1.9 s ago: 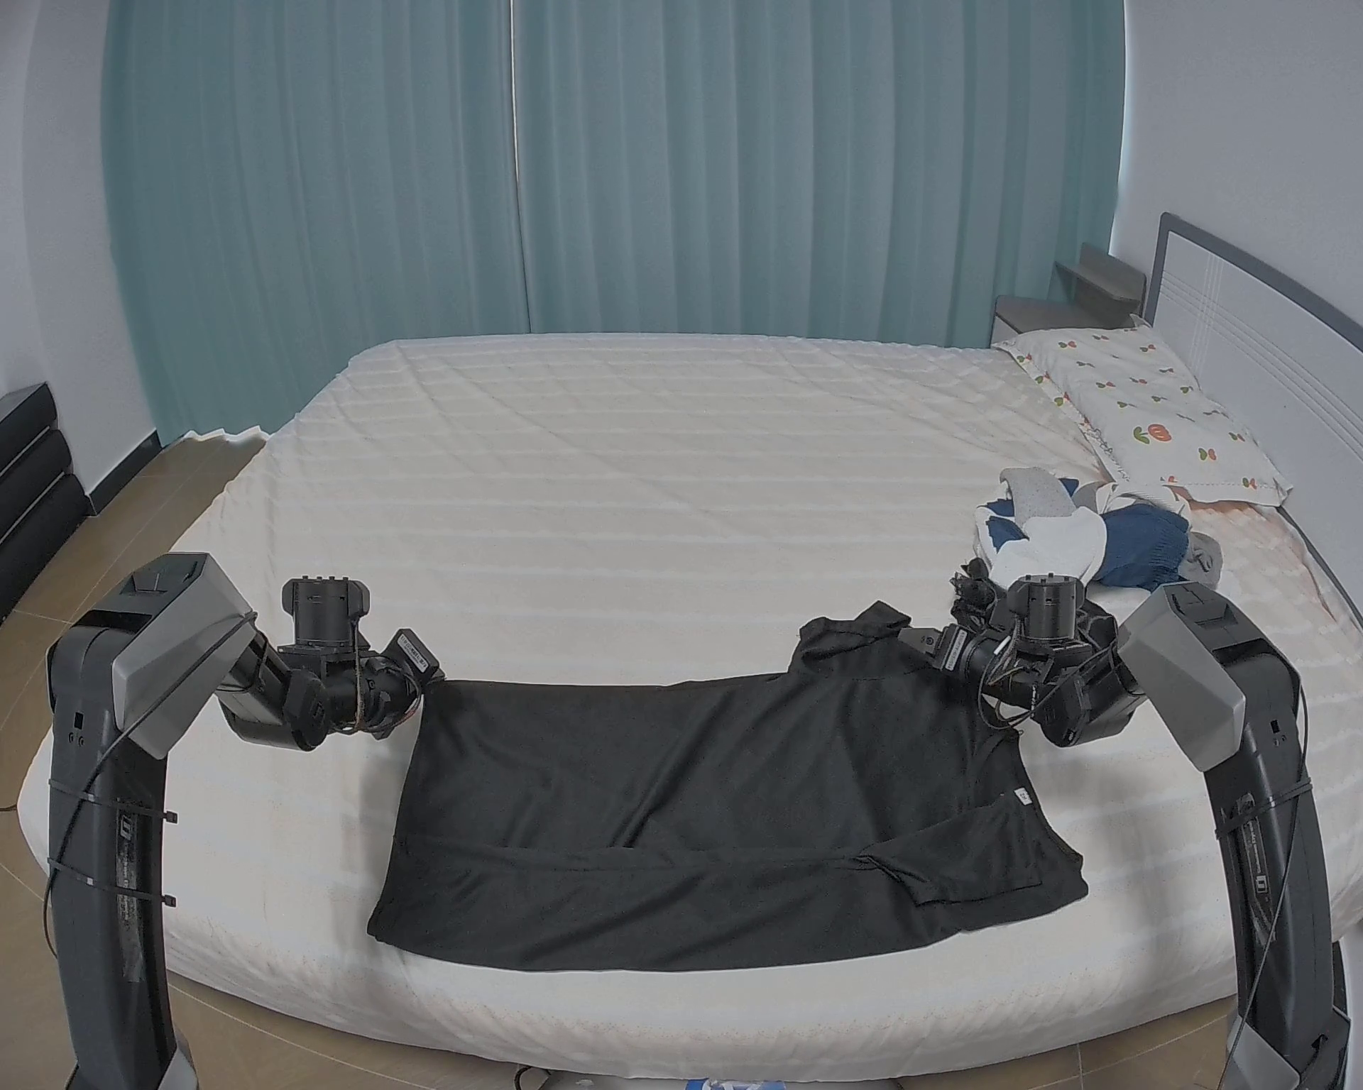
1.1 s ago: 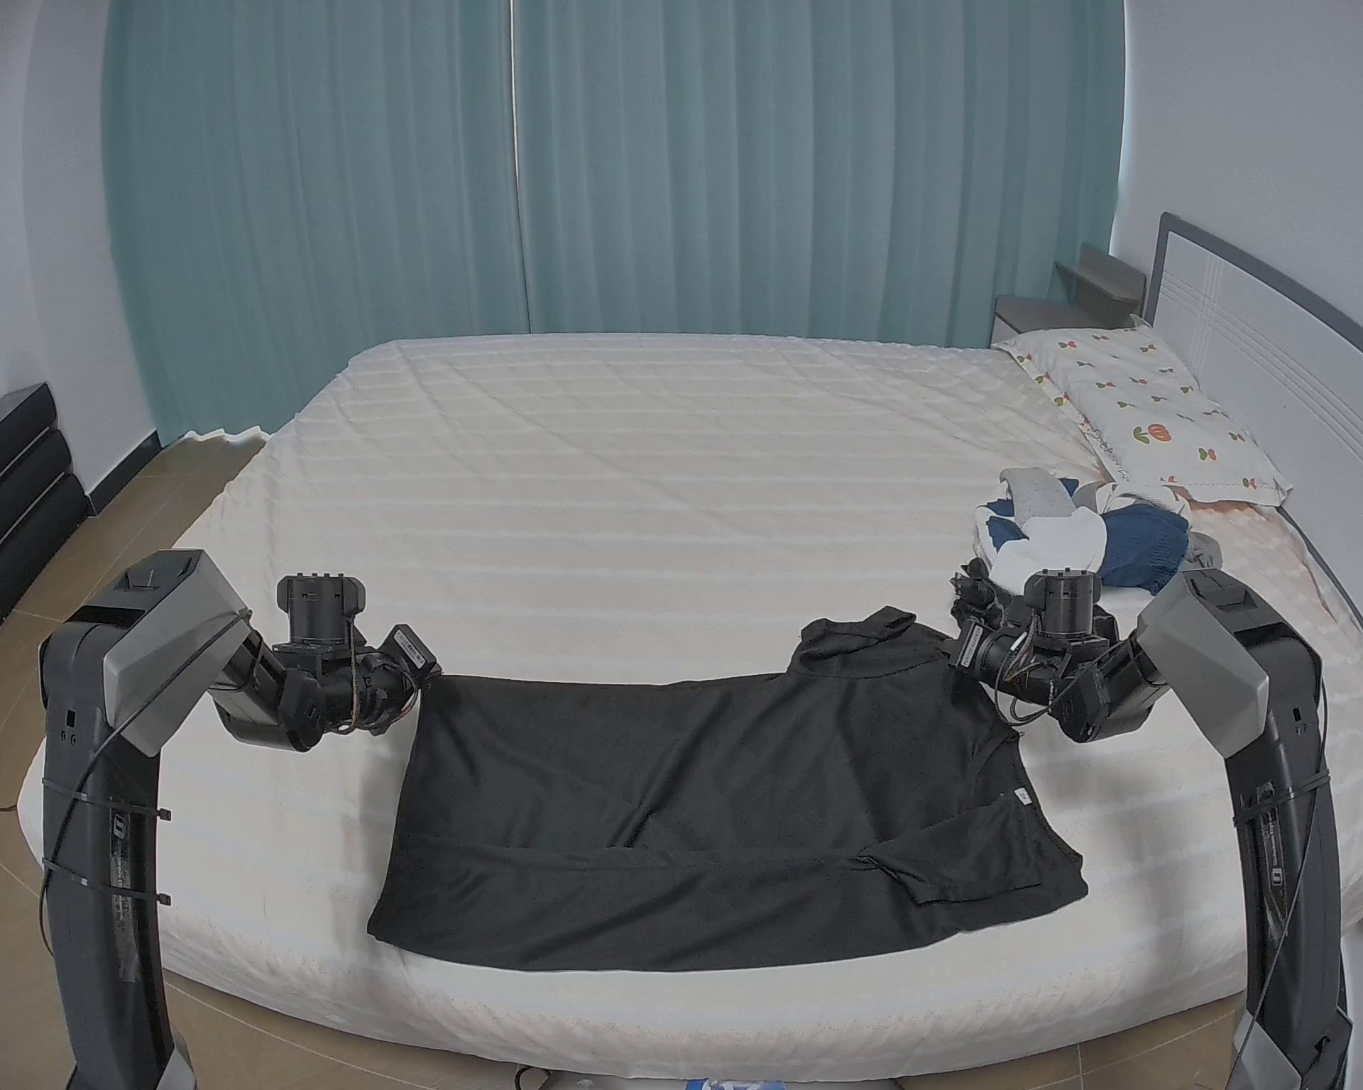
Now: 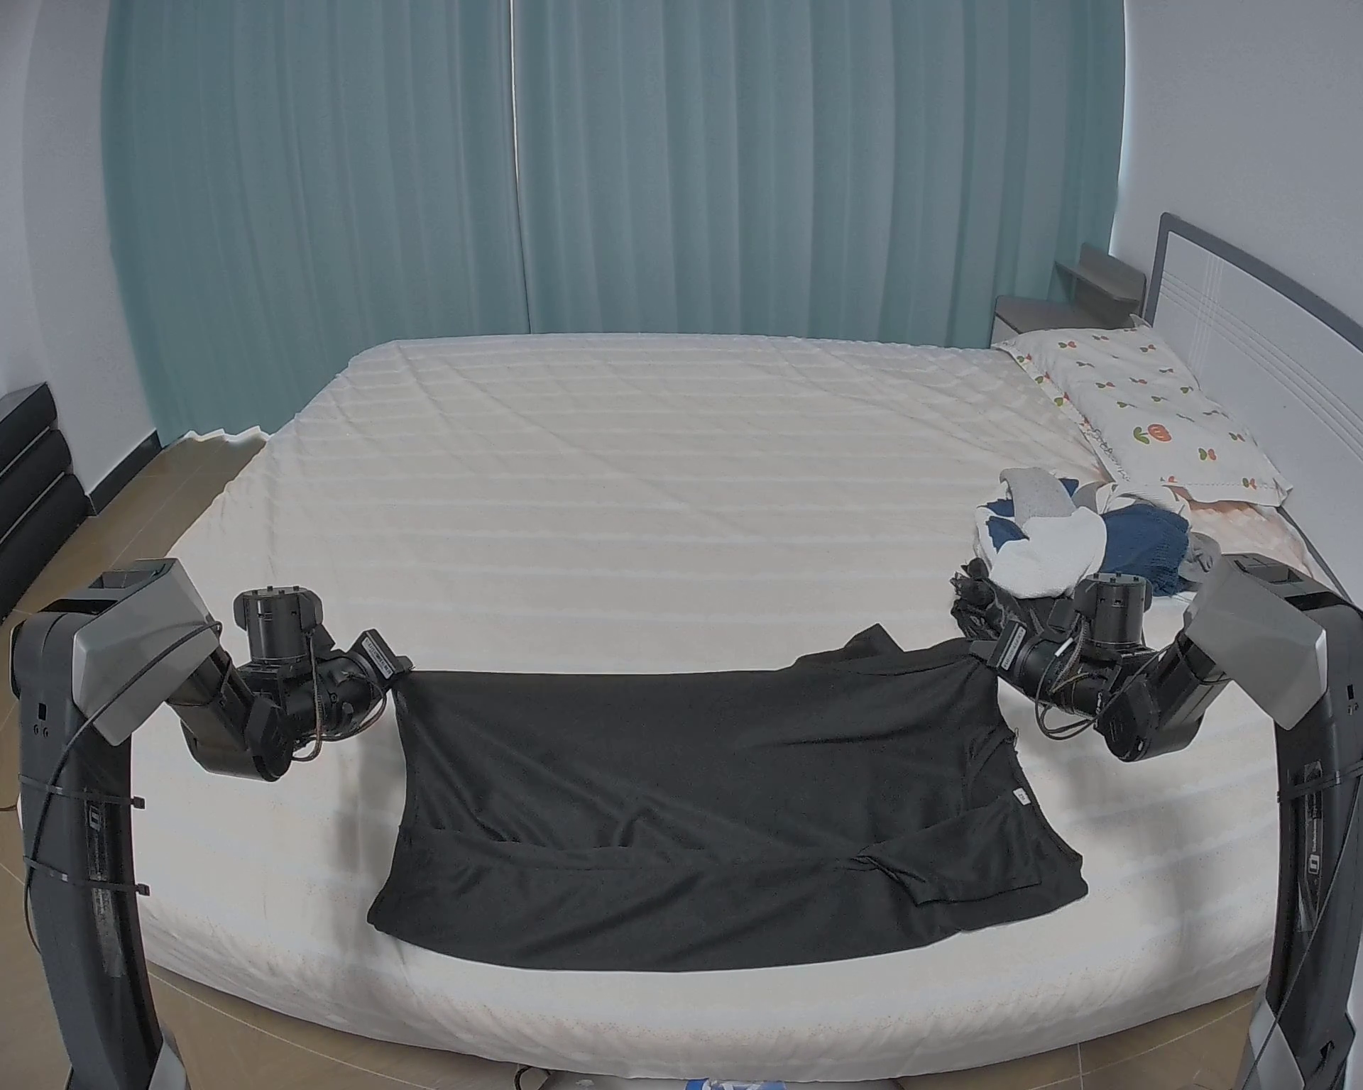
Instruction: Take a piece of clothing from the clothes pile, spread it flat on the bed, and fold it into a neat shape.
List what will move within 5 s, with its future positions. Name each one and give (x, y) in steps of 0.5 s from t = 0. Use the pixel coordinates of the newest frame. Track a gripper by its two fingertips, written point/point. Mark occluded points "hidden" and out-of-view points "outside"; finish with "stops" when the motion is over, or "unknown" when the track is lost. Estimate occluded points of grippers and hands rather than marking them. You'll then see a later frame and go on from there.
black T-shirt: (720, 805) (719, 799) (718, 796) (720, 809) (723, 805) (721, 804) (720, 807) (725, 819) (733, 836) (739, 849) (739, 849)
robot's left gripper: (406, 666)/(409, 662) (410, 655)/(414, 651) (409, 654)/(413, 651) (404, 677)/(408, 674) (402, 678)/(406, 675) (407, 658)/(410, 655) (409, 668)/(413, 665) (397, 689)/(401, 686) (393, 756)/(398, 755) (393, 796)/(404, 795) (355, 807)/(425, 797)
robot's right gripper: (981, 638)/(984, 641) (993, 622)/(996, 625) (995, 620)/(997, 622) (1000, 649)/(1003, 651) (998, 642)/(1001, 644) (981, 633)/(984, 635) (986, 645)/(989, 647) (999, 677)/(1002, 678) (1013, 734)/(1016, 734) (1014, 759)/(1018, 759) (1014, 742)/(1068, 749)

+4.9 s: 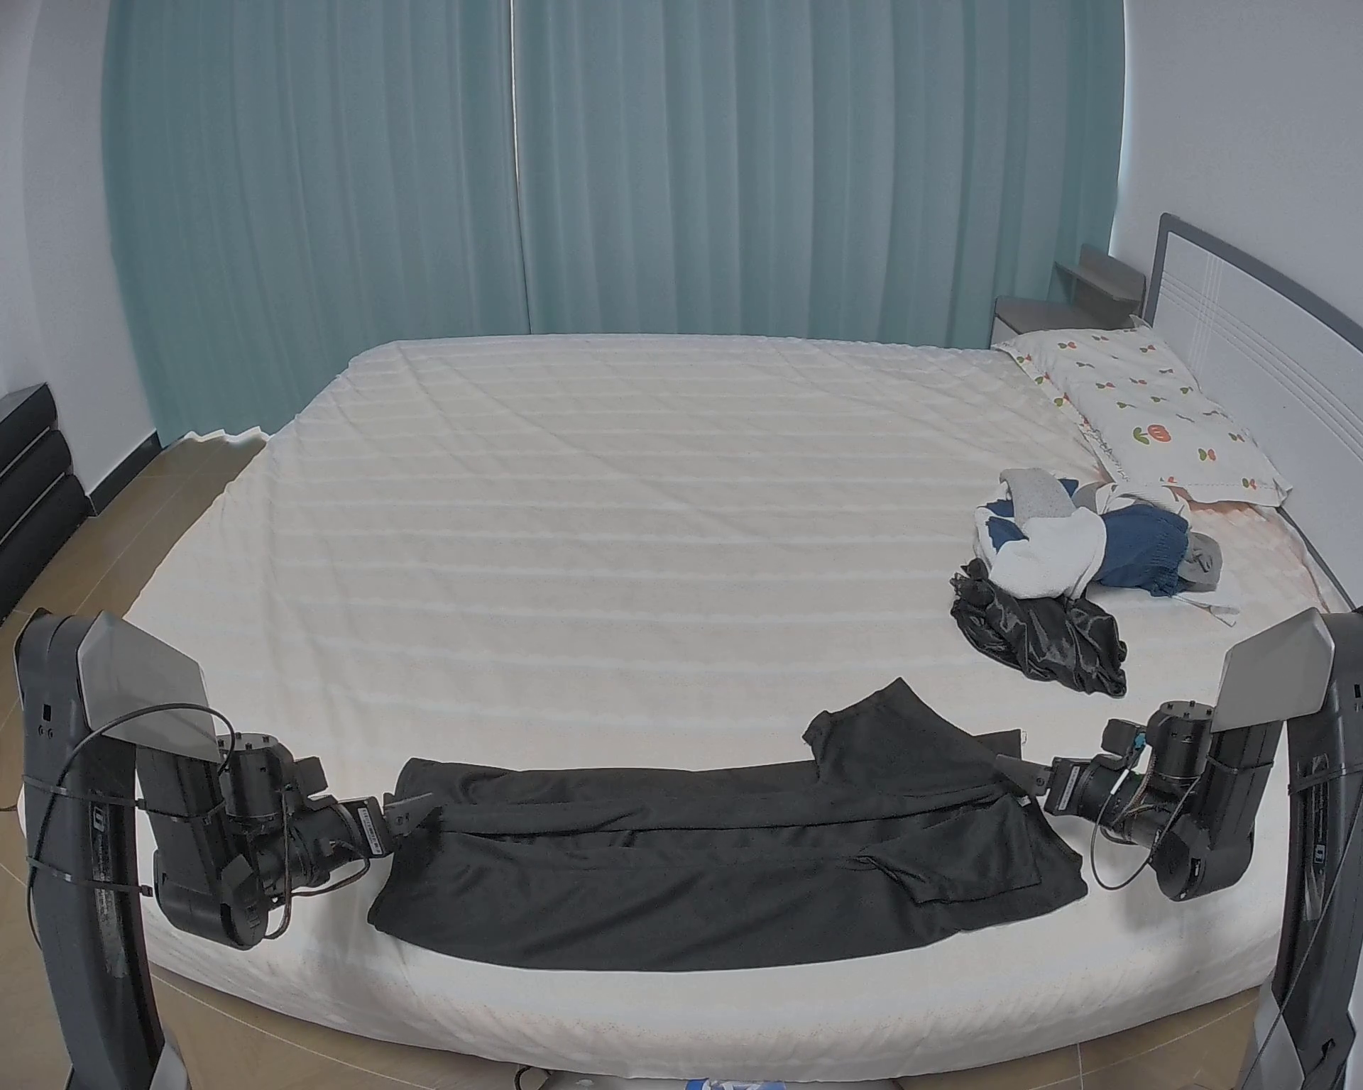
black T-shirt: (739, 849) (739, 849) (739, 849) (739, 849) (739, 849) (739, 849) (739, 848) (739, 848) (737, 835) (735, 815) (737, 821)
robot's left gripper: (360, 806)/(430, 797) (349, 782)/(407, 743) (394, 759)/(449, 701) (403, 769)/(467, 722) (423, 759)/(437, 749) (421, 748)/(425, 745) (420, 750)/(424, 746) (420, 749)/(424, 746) (410, 730)/(414, 726) (396, 729)/(400, 725) (397, 735)/(405, 727)
robot's right gripper: (1003, 752)/(1058, 755) (1030, 694)/(1071, 727) (1004, 668)/(1037, 717) (997, 680)/(1029, 730) (996, 682)/(1029, 731) (992, 699)/(1030, 741) (981, 710)/(1023, 746) (980, 711)/(1013, 739) (1012, 709)/(1014, 711) (1025, 681)/(1027, 684) (1014, 691)/(1023, 702)

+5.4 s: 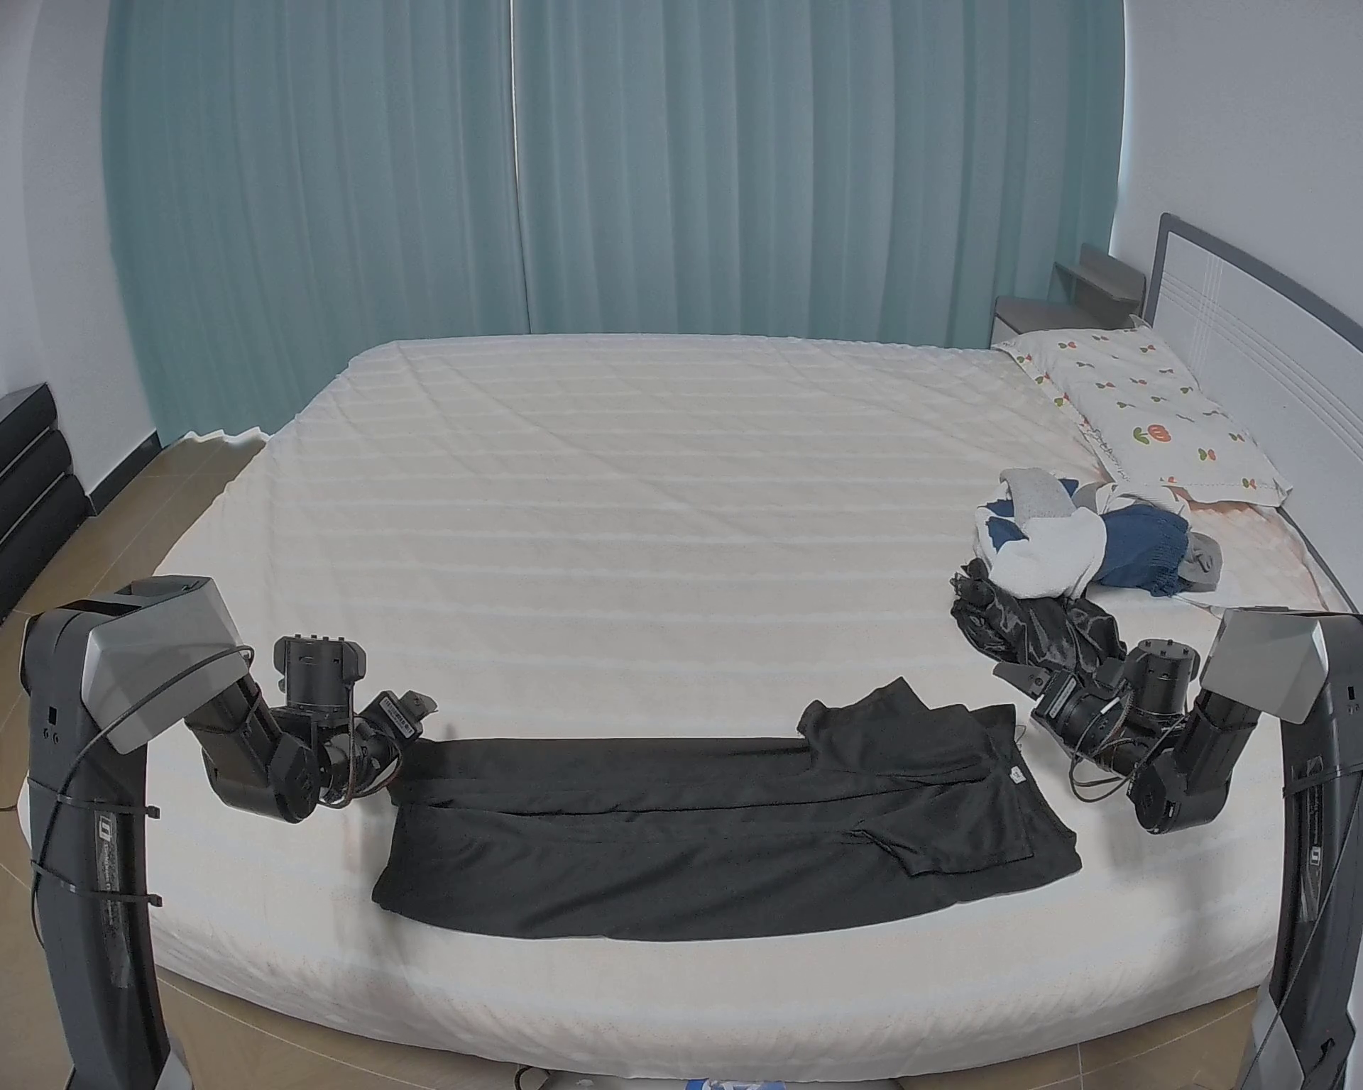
robot's left gripper: (375, 761)/(431, 706) (371, 762)/(427, 706) (372, 763)/(427, 707) (372, 764)/(427, 707) (371, 764)/(427, 707) (372, 763)/(428, 707) (369, 766)/(425, 709) (380, 783)/(440, 724) (388, 791)/(450, 734) (389, 791)/(451, 734) (394, 816)/(462, 763)
robot's right gripper: (1002, 661)/(1037, 705) (948, 706)/(999, 729) (936, 705)/(979, 718) (979, 727)/(982, 728) (995, 761)/(998, 761) (1004, 745)/(1007, 745) (985, 759)/(1036, 765) (976, 720)/(1021, 768) (925, 751)/(977, 806) (925, 746)/(968, 790) (948, 756)/(951, 759)

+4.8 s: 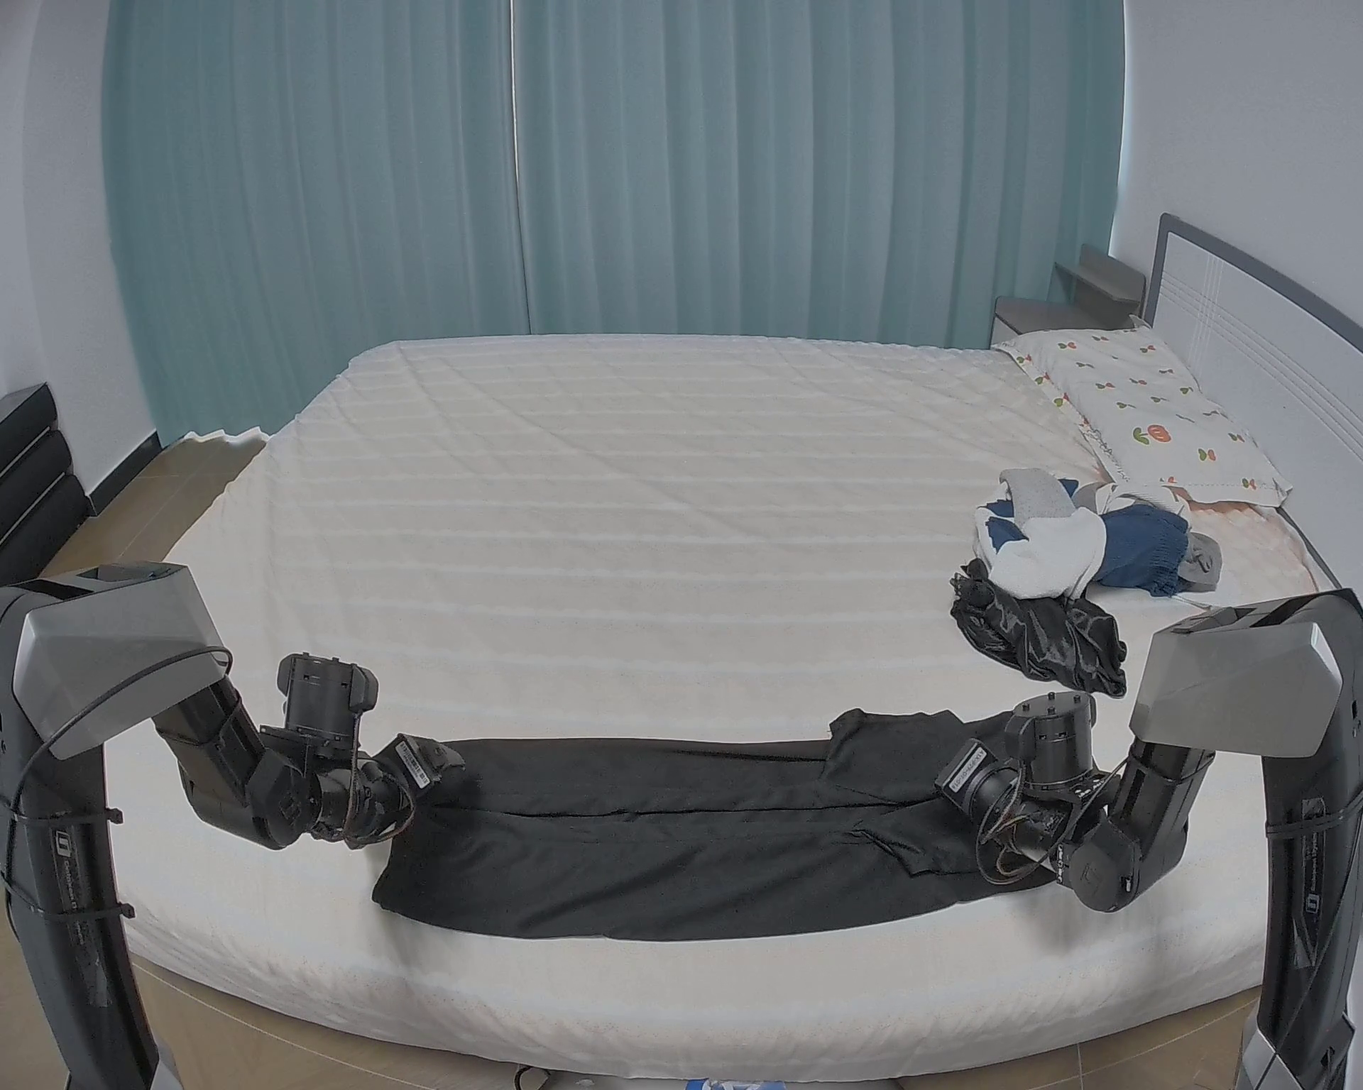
black T-shirt: (733, 828) (733, 828) (733, 828) (729, 820) (722, 799) (721, 811) (729, 824) stops
robot's left gripper: (392, 815)/(458, 761) (388, 802)/(455, 749) (406, 775)/(410, 772) (396, 742)/(400, 739) (379, 654)/(381, 650) (378, 691)/(381, 688) (392, 767)/(396, 764) (401, 797)/(405, 795) (353, 819)/(433, 790) (364, 761)/(432, 710) (401, 758)/(443, 726)
robot's right gripper: (947, 766)/(950, 769) (948, 750)/(951, 753) (948, 747)/(951, 750) (959, 691)/(961, 694) (964, 645)/(967, 648) (962, 690)/(964, 693) (966, 760)/(969, 762) (964, 793)/(967, 795) (961, 742)/(1017, 779) (1008, 682)/(1055, 726) (996, 673)/(1034, 720)

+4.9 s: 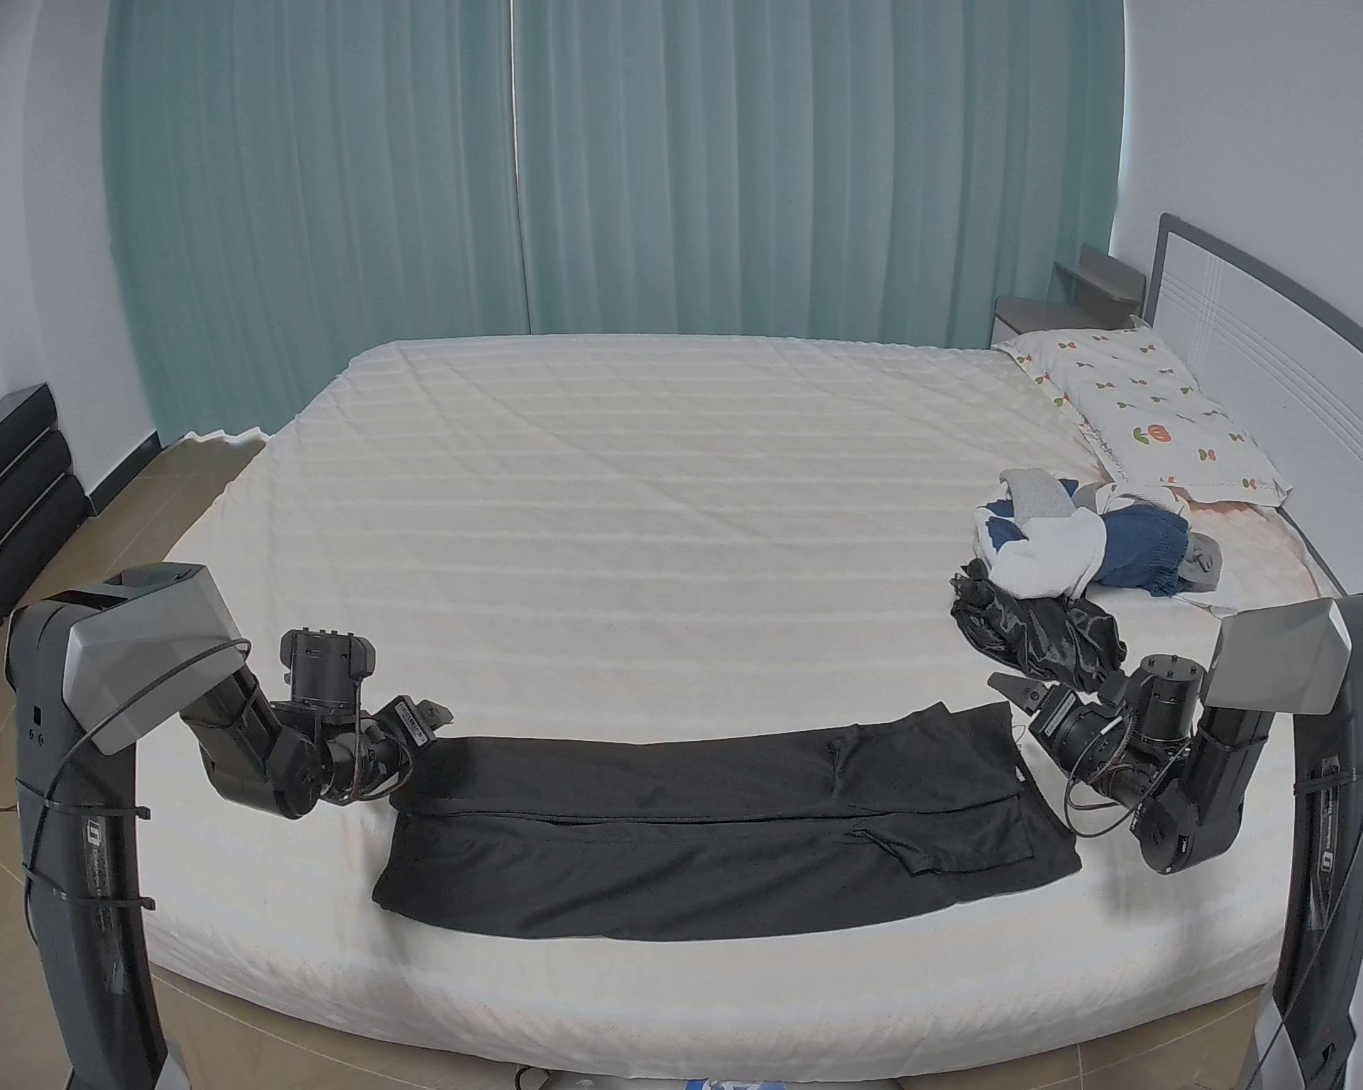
black T-shirt: (730, 826) (730, 826) (730, 824) (730, 824) (730, 824) (730, 824) (730, 824) (730, 815) (729, 793) (720, 779) (704, 786)
robot's left gripper: (390, 762)/(450, 717) (413, 743)/(417, 740) (410, 746)/(414, 742) (411, 748)/(414, 745) (382, 772)/(442, 719) (383, 769)/(441, 713) (375, 779)/(433, 723) (370, 777)/(430, 720) (375, 775)/(435, 718) (381, 752)/(438, 690) (379, 731)/(434, 668)
robot's right gripper: (997, 671)/(1035, 718) (984, 680)/(1022, 726) (1005, 690)/(1007, 693) (997, 674)/(1021, 702) (975, 672)/(1016, 714) (958, 712)/(997, 739) (994, 747)/(998, 749) (1006, 692)/(1042, 741) (1054, 669)/(1077, 728) (1051, 675)/(1074, 734) (1049, 680)/(1072, 738)

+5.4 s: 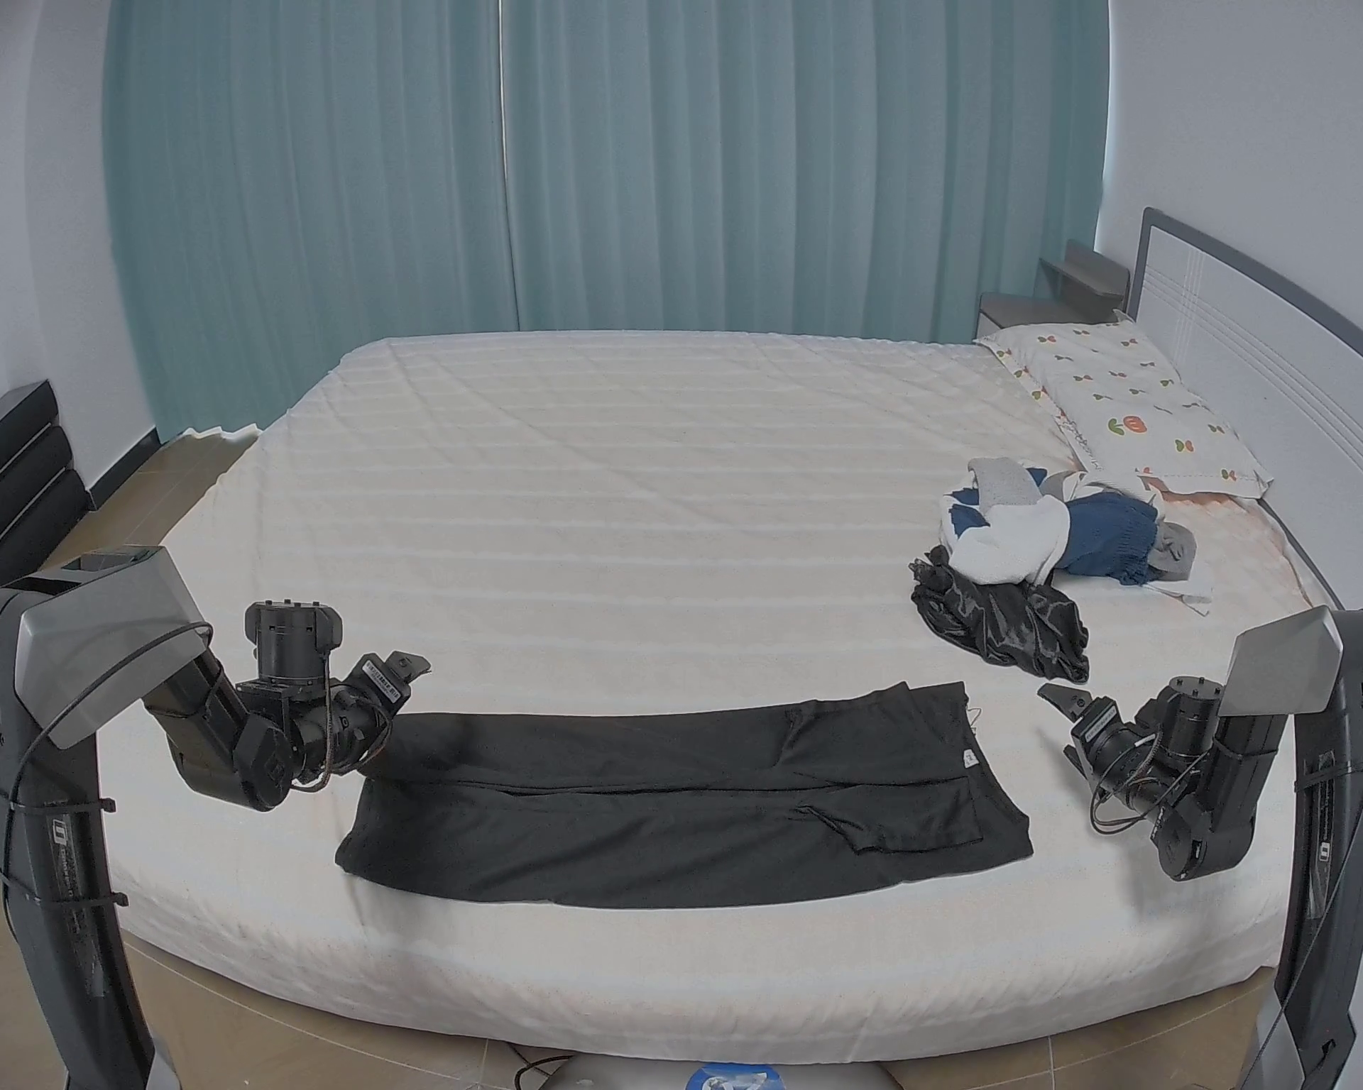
black T-shirt: (688, 800) (688, 822) (688, 822) (688, 822) (688, 822) (688, 822) (688, 822) (688, 822) (672, 823) (644, 826) (596, 828)
robot's left gripper: (373, 731)/(426, 666) (358, 770)/(425, 728) (343, 782)/(413, 750) (361, 796)/(430, 769) (347, 781)/(419, 754) (353, 781)/(424, 754) (362, 802)/(435, 786) (382, 795)/(423, 789) (380, 778)/(387, 777) (327, 764)/(333, 762) (278, 756)/(284, 754)

